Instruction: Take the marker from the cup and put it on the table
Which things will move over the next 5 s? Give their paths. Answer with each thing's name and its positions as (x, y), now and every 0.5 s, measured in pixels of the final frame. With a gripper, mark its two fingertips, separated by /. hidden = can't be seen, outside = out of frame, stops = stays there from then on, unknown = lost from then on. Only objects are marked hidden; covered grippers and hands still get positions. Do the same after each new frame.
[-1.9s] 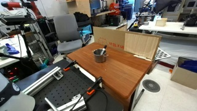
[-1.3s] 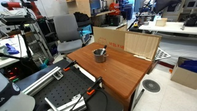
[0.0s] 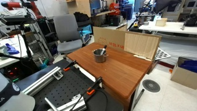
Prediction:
gripper: outside outside outside outside outside outside (95, 12)/(83, 12) (99, 30)/(87, 29) (101, 40)/(90, 38) (103, 45)/(93, 43) (104, 49)/(95, 46)

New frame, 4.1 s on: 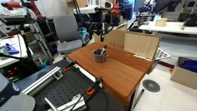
black and white marker: (102, 52) (102, 52) (102, 52) (102, 52) (101, 52) (103, 48) (105, 45) (107, 41) (111, 46) (114, 53) (117, 57)
gripper: (102, 41)/(92, 39) (104, 47)/(94, 45) (104, 49)/(95, 47) (106, 49)/(97, 47) (105, 50)/(101, 49) (104, 50)/(102, 49) (105, 45)/(103, 44) (110, 37)/(108, 36) (118, 39)/(115, 38) (119, 50)/(117, 49) (121, 58)/(119, 57)

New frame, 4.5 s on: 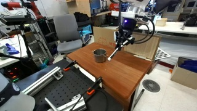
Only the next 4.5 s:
black and white marker: (114, 53) (117, 57) (120, 61) (122, 64) (123, 67) stops
gripper: (119, 51)/(117, 49) (121, 58)/(119, 57) (123, 61)/(121, 60) (127, 62)/(124, 61) (131, 62)/(123, 58) (133, 59)/(123, 55) (138, 44)/(126, 41) (141, 25)/(128, 24) (139, 22)/(126, 21) (139, 22)/(126, 21)

